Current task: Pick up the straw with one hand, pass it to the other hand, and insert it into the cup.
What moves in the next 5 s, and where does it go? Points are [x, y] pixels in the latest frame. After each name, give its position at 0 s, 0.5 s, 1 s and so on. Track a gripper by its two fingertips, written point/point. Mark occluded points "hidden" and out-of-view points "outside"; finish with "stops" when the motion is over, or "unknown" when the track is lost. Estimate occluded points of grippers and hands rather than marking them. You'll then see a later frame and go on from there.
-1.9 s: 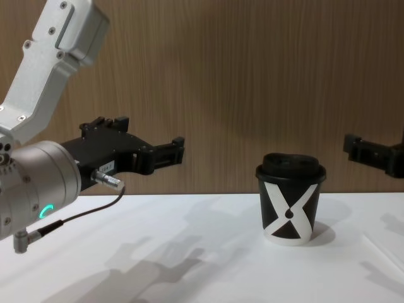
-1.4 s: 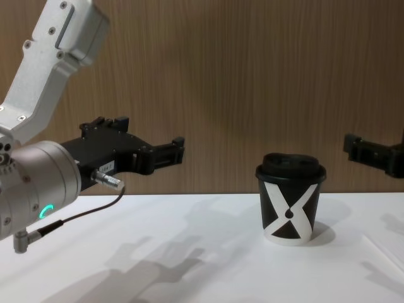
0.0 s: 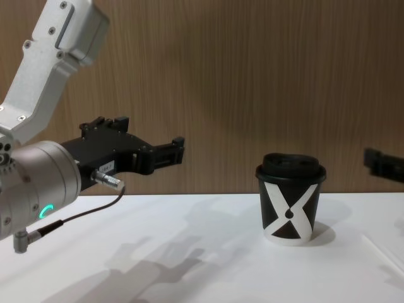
white straw: [393, 258] [393, 258] [393, 258] [393, 258] [393, 258] [393, 258] [393, 258] [393, 258] [393, 258] [391, 262] [382, 271]
right gripper: [368, 159]/[403, 145] [384, 198]/[403, 178] [401, 237]/[403, 211] [403, 269]/[403, 238] [400, 283]/[403, 251] [394, 284]/[403, 253] [388, 287]/[403, 256] [383, 290]/[403, 259] [379, 289]/[403, 260] [386, 286]/[403, 269] [398, 285]/[403, 279]

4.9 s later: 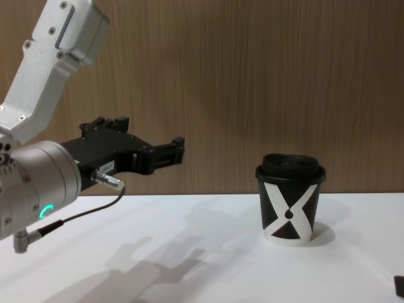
white straw: [384, 271] [378, 263] [395, 221] [402, 141] [399, 85] [388, 53] [372, 36] [365, 35] [360, 33] [359, 31] [358, 30]
left gripper: [180, 150]/[124, 125] [180, 150]/[124, 125] [180, 150]/[124, 125] [180, 150]/[124, 125] [180, 150]/[124, 125] [180, 150]/[124, 125] [180, 150]/[124, 125] [186, 145]/[130, 123] [202, 127]/[147, 117] [223, 67]/[174, 84] [247, 17]/[202, 54]
right gripper: [397, 285]/[403, 278] [401, 285]/[403, 281] outside outside outside outside outside [382, 43]/[387, 51] [366, 28]/[372, 38] [363, 25]/[370, 36] [360, 23]/[367, 34]

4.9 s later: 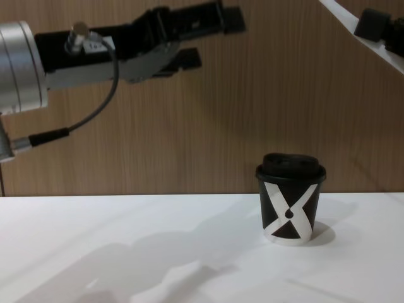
white straw: [358, 30] [358, 30] [358, 30] [358, 30] [358, 30] [355, 29] [352, 27] [350, 27] [344, 37] [334, 38] [316, 41]
left gripper: [240, 19]/[196, 58] [275, 8]/[227, 37] [305, 0]/[254, 19] [316, 0]/[267, 13] [326, 0]/[279, 6] [318, 0]/[285, 3] [304, 0]/[289, 0] [293, 0]/[286, 0] [287, 0]/[283, 0] [283, 0]/[279, 0] [276, 0]/[270, 0]
right gripper: [360, 23]/[367, 34] [360, 22]/[367, 34] [360, 22]/[367, 33] [360, 22]/[367, 33] [360, 22]/[367, 33] [360, 22]/[366, 33] [359, 23]/[366, 33] [359, 23]/[366, 33] [356, 22]/[367, 25] [348, 24]/[367, 18] [343, 27]/[369, 17]

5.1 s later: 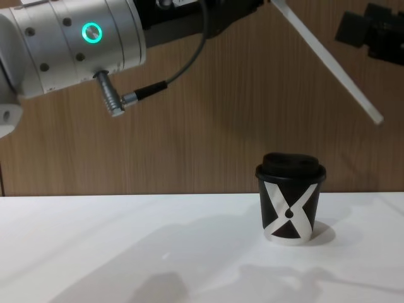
white straw: [312, 42] [285, 47] [277, 48] [284, 55] [290, 63] [295, 69] [298, 75] [299, 81] [301, 88] [301, 93] [301, 99]
left gripper: [274, 0]/[268, 0] [263, 0]/[256, 0] [272, 0]/[264, 0] [282, 11]/[273, 10] [292, 22]/[282, 21] [298, 32]/[288, 29] [303, 40]/[293, 37] [305, 46]/[295, 43] [307, 54]/[297, 51] [307, 63]/[297, 60] [308, 72]/[298, 69]

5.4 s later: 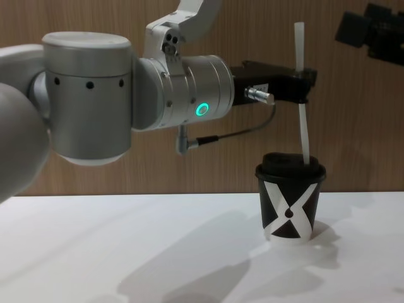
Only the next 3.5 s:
white straw: [302, 103] [304, 122] [307, 141] [309, 157] stops
left gripper: [308, 80]/[299, 76] [313, 84]/[288, 76] [319, 89]/[276, 77] [321, 88]/[265, 72] [312, 64]/[254, 49] [309, 45]/[249, 30] [310, 29]/[247, 14] [311, 16]/[246, 2]

